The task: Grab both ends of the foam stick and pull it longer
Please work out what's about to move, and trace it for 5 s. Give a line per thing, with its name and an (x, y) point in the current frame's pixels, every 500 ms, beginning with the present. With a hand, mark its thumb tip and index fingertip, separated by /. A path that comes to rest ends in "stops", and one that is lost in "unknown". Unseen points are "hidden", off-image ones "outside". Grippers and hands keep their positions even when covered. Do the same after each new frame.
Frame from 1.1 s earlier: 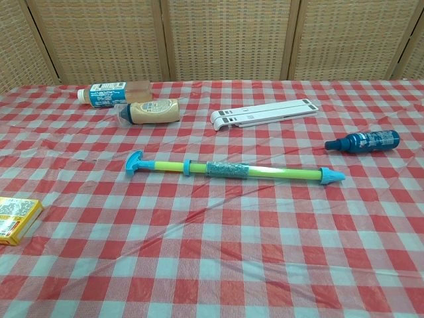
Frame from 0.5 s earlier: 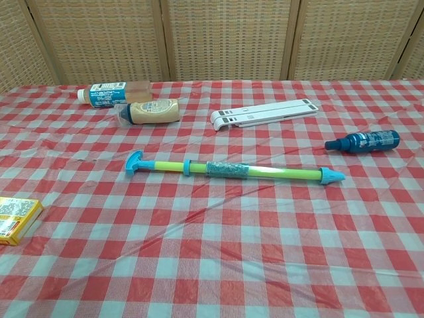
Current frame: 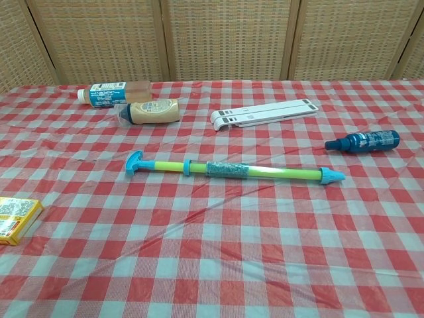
green and blue telescopic stick: (235, 170) (235, 170) (235, 170) (235, 170) (235, 170) (235, 170) (235, 162) (231, 145) (213, 115) (206, 98) (207, 95)
left robot hand: outside outside (83, 120)/(91, 102) (134, 142)/(144, 128) (149, 164)/(164, 152) (152, 174)/(163, 161) (153, 166)/(160, 152) (148, 144)/(153, 132) (128, 117)/(132, 105) (120, 103)/(125, 92) (121, 101)/(125, 89)

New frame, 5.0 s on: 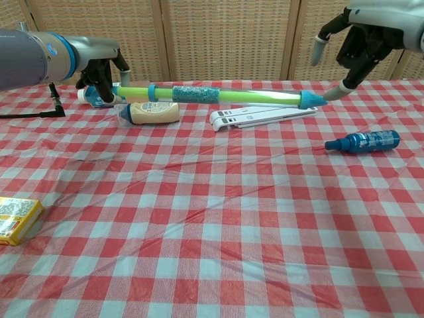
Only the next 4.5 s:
green and blue telescopic stick: (207, 95) (209, 95) (211, 98) (213, 99) (213, 101) (220, 108) (219, 107) (222, 117) (224, 151) (224, 151)
left robot hand: (121, 101)/(125, 89) (123, 102)/(127, 90) (123, 104)/(127, 92) (125, 105)/(129, 93) (117, 107)/(122, 95) (92, 119)/(97, 106) (66, 121)/(71, 107) (61, 129)/(68, 111) (59, 156)/(83, 114) (36, 136)/(60, 77)
right robot hand: (325, 97)/(313, 64) (312, 105)/(309, 81) (305, 109)/(302, 83) (305, 113)/(303, 95) (313, 114)/(312, 97) (354, 116)/(352, 99) (377, 114)/(374, 97) (391, 124)/(385, 100) (399, 158)/(380, 96) (415, 162)/(393, 79)

